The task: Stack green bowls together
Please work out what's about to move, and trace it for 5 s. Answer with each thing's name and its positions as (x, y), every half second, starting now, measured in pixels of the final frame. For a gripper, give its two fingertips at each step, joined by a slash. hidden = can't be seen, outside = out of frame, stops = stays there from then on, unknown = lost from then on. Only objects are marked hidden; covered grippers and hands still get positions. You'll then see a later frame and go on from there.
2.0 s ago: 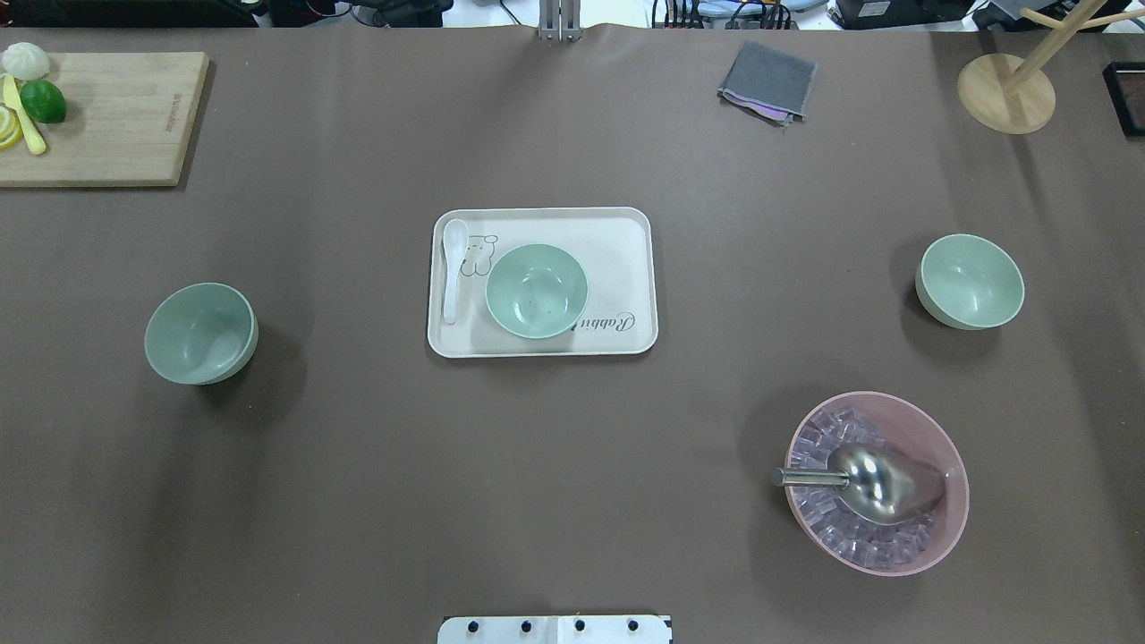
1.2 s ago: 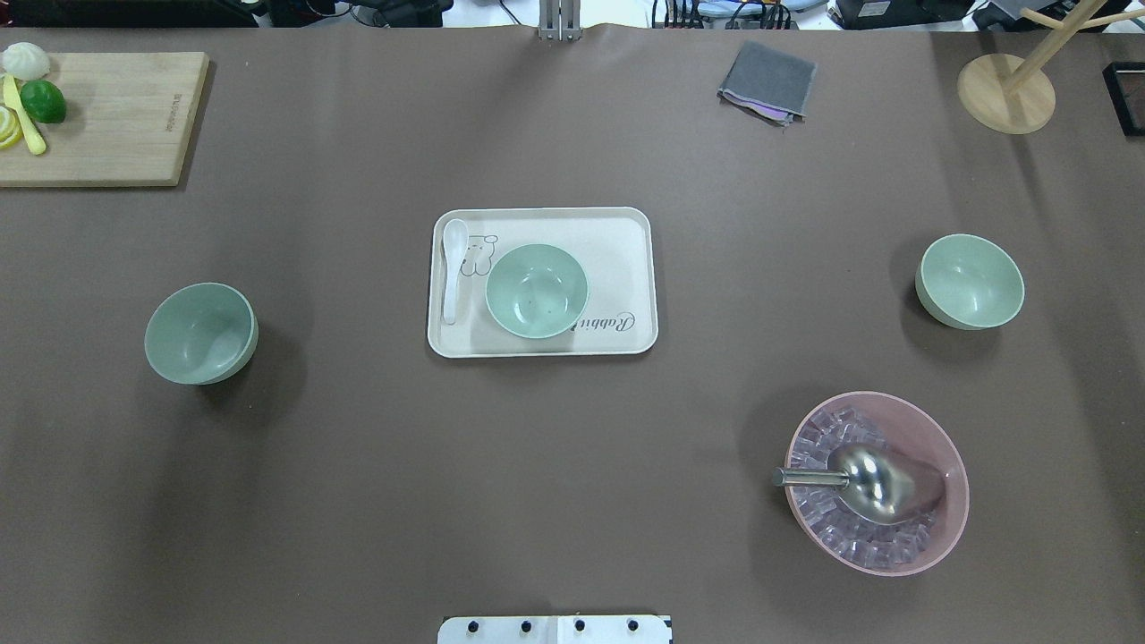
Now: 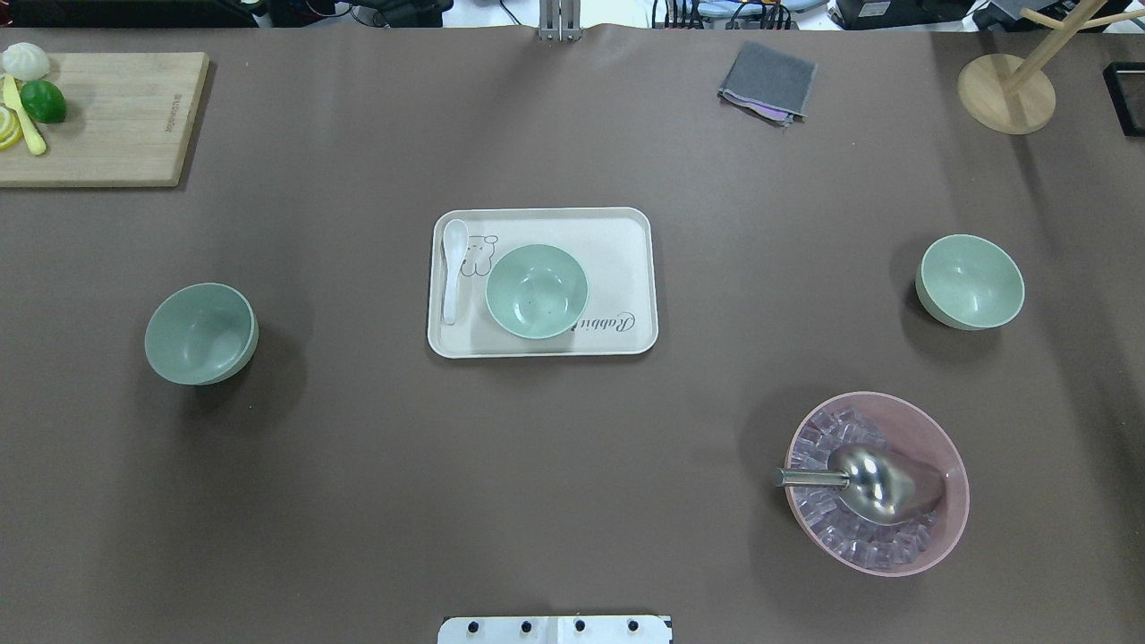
light green bowl: (202, 334) (202, 334) (202, 334) (202, 334) (211, 335) (240, 324) (311, 302) (427, 285) (531, 270) (538, 281) (544, 289)
robot's left gripper: outside (74, 240)/(129, 258) (127, 271)/(180, 286) (169, 303)/(200, 314) (180, 315)/(189, 319) (197, 314)/(199, 315) (282, 286)/(285, 286) (419, 276)/(421, 276) (485, 262)/(488, 262) (494, 277)/(496, 277) (498, 283)/(501, 283)
robot's right gripper: outside outside (1142, 249)/outside stops

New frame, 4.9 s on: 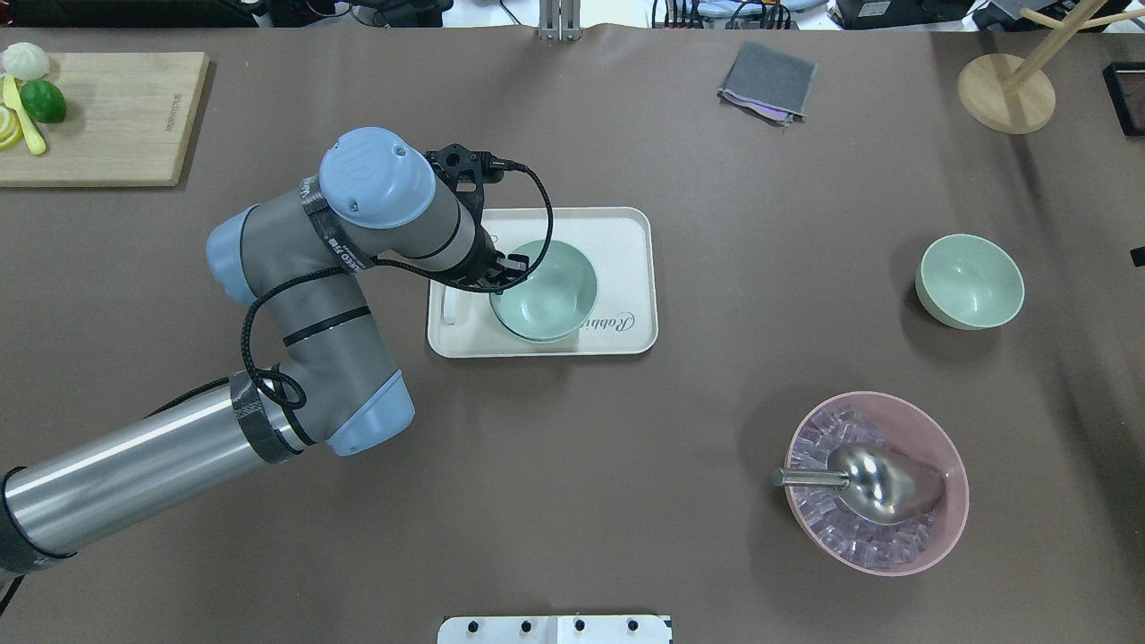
robot's left gripper: (498, 283)/(501, 283) (497, 283)/(500, 283) (496, 279)/(499, 279) (492, 275)/(495, 275) (490, 275)/(492, 275) (488, 273)/(491, 273) (490, 274)/(493, 275) (490, 275)/(493, 275) (481, 273)/(504, 275) (417, 239)/(482, 244) (225, 176)/(292, 199)
robot's right gripper: (1140, 256)/outside (1139, 256)/outside (1139, 256)/outside (1138, 257)/outside (1138, 257)/outside (1138, 256)/outside (1138, 256)/outside (1138, 257)/outside (1138, 257)/outside (1131, 257)/outside (1079, 241)/(1143, 231)

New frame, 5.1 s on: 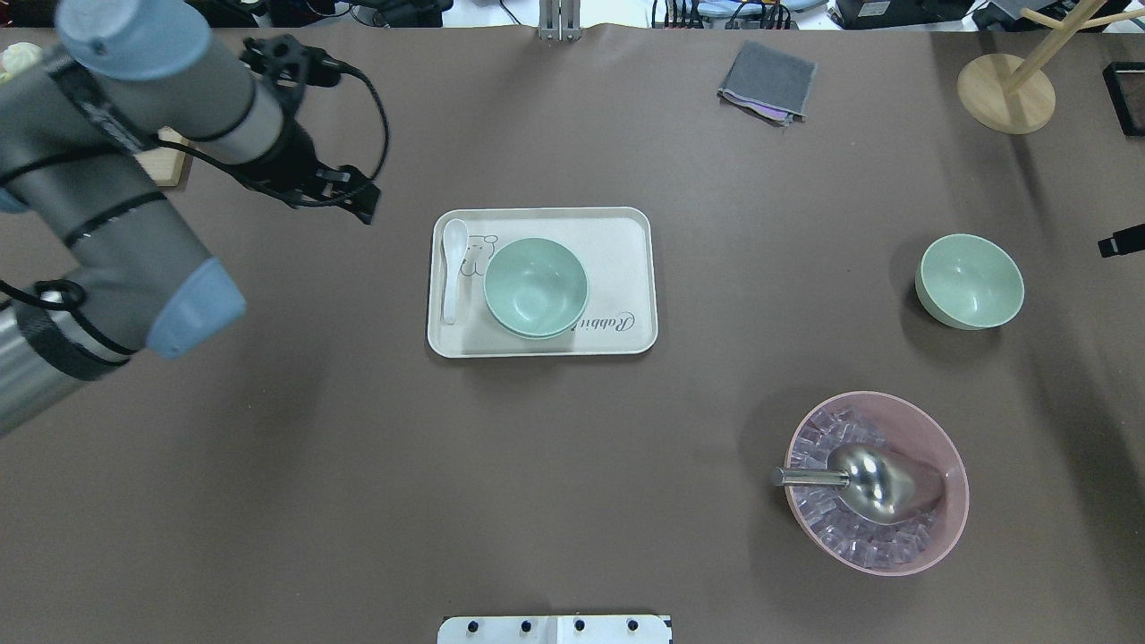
light green bowl: (970, 281) (970, 281) (970, 281) (970, 281) (970, 281) (952, 267) (893, 220) (753, 193) (609, 213) (553, 243) (535, 266)
robot's left gripper: (200, 171)/(267, 195) (50, 175)/(115, 205) (34, 177)/(99, 206) (33, 177)/(98, 206) (33, 177)/(98, 206) (33, 178)/(98, 206) outside/(62, 209) outside outside outside outside
robot's right gripper: (1068, 242)/(1132, 233) (1009, 255)/(1071, 252) (1009, 270)/(1049, 268) (1004, 280)/(1035, 278) (1005, 284)/(1030, 282) (1004, 273)/(1007, 273) (949, 217)/(953, 217) (799, 194)/(802, 195) (650, 231)/(654, 232) (594, 267)/(597, 268) (583, 284)/(586, 285)

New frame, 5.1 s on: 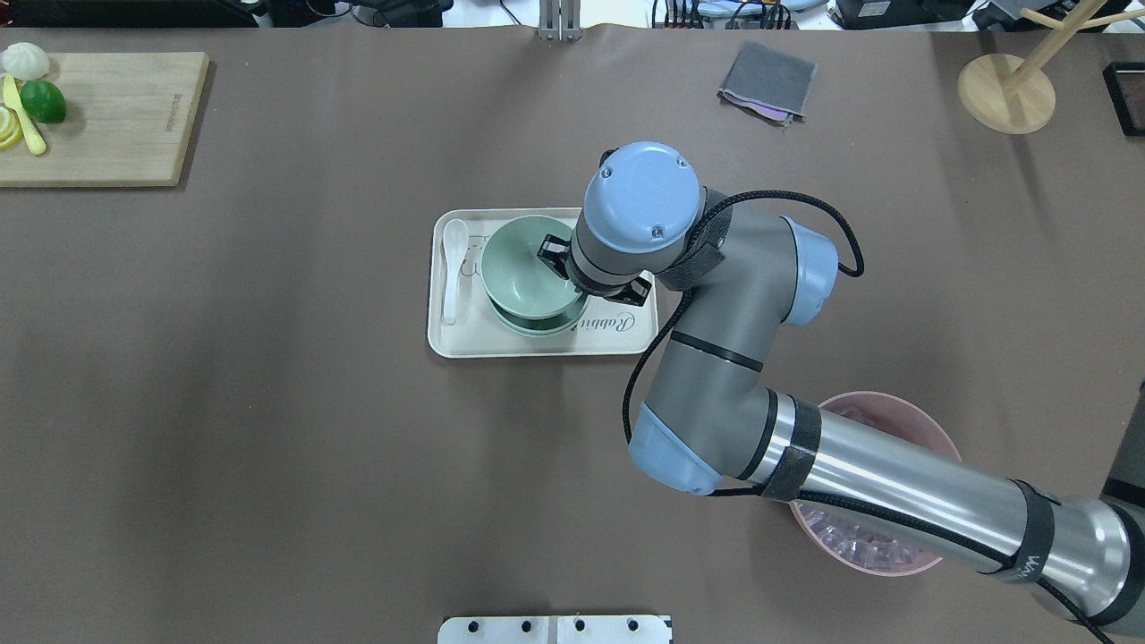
robot's right gripper: (583, 286)/(586, 287) (584, 296)/(587, 297) (585, 297)/(589, 299) (579, 293)/(594, 300) (567, 264)/(627, 287) (672, 212)/(740, 226) (848, 191)/(919, 189) (1079, 225)/outside outside outside outside

